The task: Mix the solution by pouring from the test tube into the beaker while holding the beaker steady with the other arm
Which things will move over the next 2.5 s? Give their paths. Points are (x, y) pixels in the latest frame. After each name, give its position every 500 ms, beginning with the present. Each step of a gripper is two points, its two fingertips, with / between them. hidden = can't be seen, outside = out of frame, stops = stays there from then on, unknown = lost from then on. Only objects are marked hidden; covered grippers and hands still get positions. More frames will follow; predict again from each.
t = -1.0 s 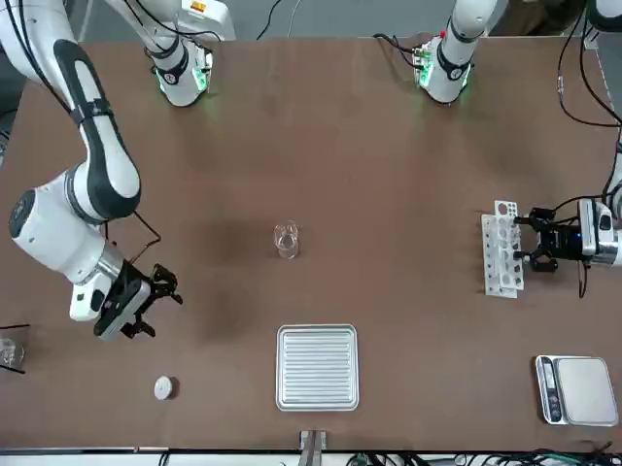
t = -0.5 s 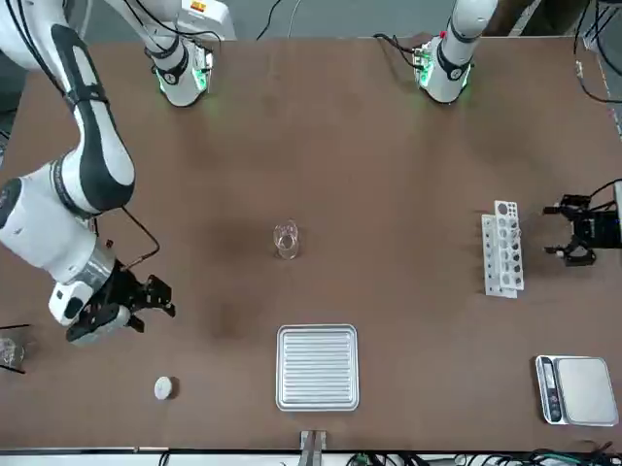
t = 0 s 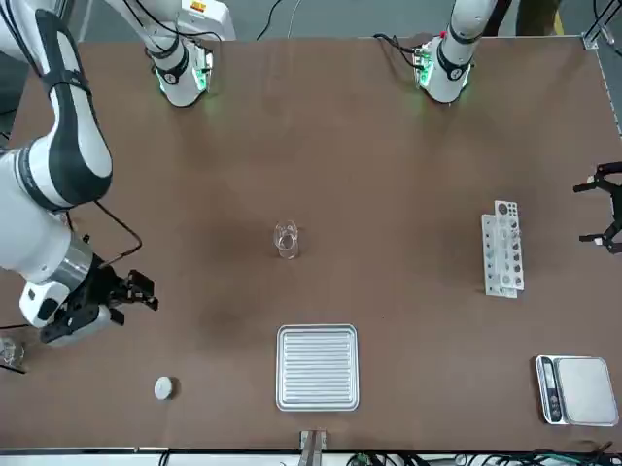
left gripper: (156, 309)/(122, 324) (130, 292)/(92, 309) (95, 269)/(53, 281) (90, 259)/(48, 267) (88, 240)/(46, 244) (91, 198)/(47, 200)
right gripper: (573, 189)/(579, 238) (551, 194)/(570, 246) (527, 189)/(566, 230) (513, 172)/(559, 198) (504, 166)/(554, 181) (516, 168)/(565, 179)

